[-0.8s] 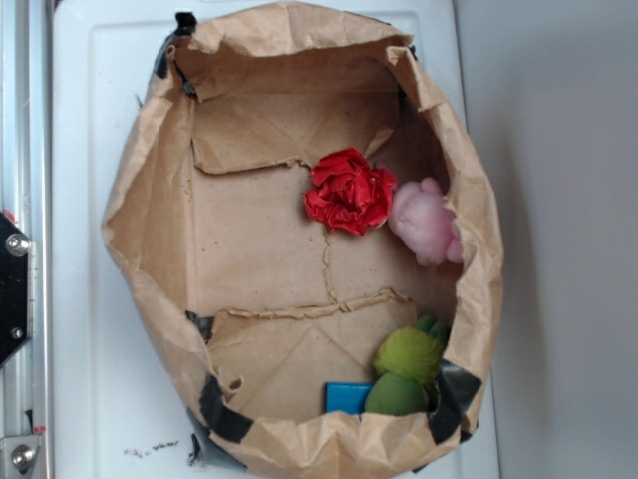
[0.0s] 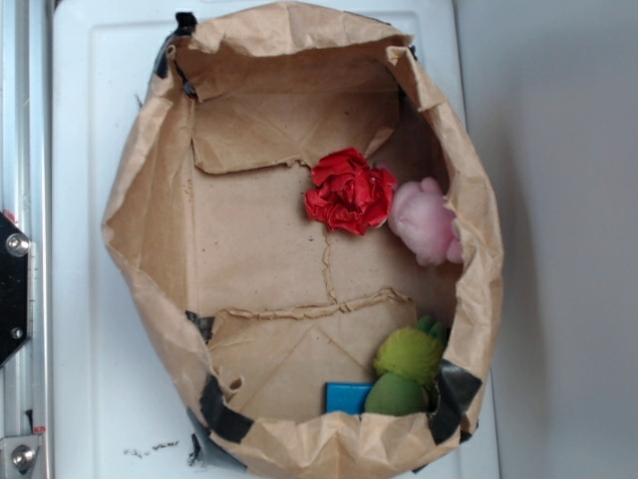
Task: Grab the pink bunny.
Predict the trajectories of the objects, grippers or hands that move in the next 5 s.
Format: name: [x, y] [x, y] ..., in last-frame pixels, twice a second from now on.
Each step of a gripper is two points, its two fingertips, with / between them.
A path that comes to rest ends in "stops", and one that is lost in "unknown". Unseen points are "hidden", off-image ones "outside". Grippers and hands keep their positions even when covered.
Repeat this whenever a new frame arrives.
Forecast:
black robot gripper: outside outside [189, 347]/[197, 165] [242, 293]/[250, 108] [244, 286]/[252, 102] [232, 279]/[240, 103] [284, 295]/[292, 126] [352, 318]/[360, 155] [403, 323]/[412, 168] [417, 306]/[428, 168] [425, 290]/[437, 175]

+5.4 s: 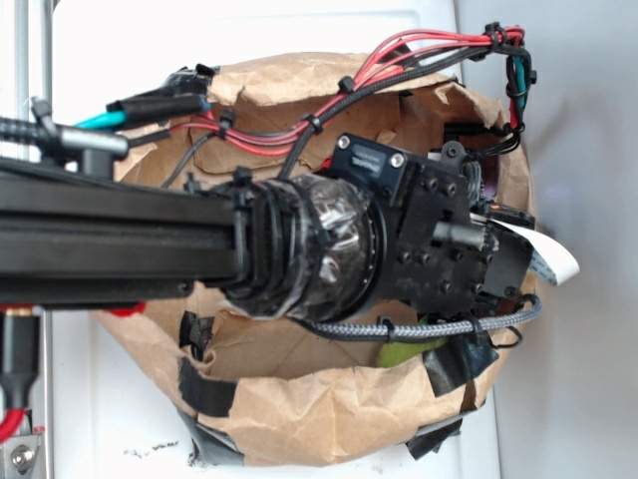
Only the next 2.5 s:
pink plush bunny: hidden hidden hidden [346, 228] [308, 228] [277, 228]
black robot gripper: [431, 277]/[445, 180] [407, 272]/[419, 186] [384, 266]/[393, 192] [359, 262]/[365, 198] [322, 263]/[328, 198] [293, 263]/[299, 198]

